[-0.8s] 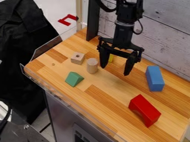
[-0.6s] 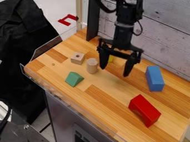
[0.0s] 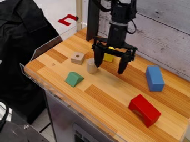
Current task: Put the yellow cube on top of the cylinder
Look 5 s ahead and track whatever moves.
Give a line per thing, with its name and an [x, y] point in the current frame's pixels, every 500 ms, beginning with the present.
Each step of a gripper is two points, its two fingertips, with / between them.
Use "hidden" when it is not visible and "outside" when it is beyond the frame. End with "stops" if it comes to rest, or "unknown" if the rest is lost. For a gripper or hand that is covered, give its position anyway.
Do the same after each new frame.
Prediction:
yellow cube: [108, 54] [108, 54] [108, 54] [108, 54] [108, 54] [108, 54] [107, 54] [107, 54] [106, 45] [102, 53] [97, 53]
black robot gripper: [98, 67]/[120, 74] [96, 58]/[118, 65] [96, 54]/[117, 61] [96, 50]/[117, 56] [94, 49]/[115, 54] [96, 51]/[116, 55] [98, 54]/[114, 58] [99, 56]/[113, 59] [98, 49]/[112, 52] [93, 56]/[107, 59] [87, 56]/[102, 59]

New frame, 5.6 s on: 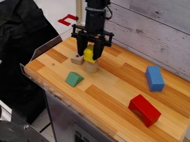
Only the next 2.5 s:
yellow cube: [91, 54] [91, 56] [92, 58] stops
black robot gripper: [81, 56]/[95, 60] [81, 59]/[95, 63] [81, 60]/[97, 65] [81, 61]/[101, 66] [77, 36]/[100, 43] [93, 37]/[116, 45]

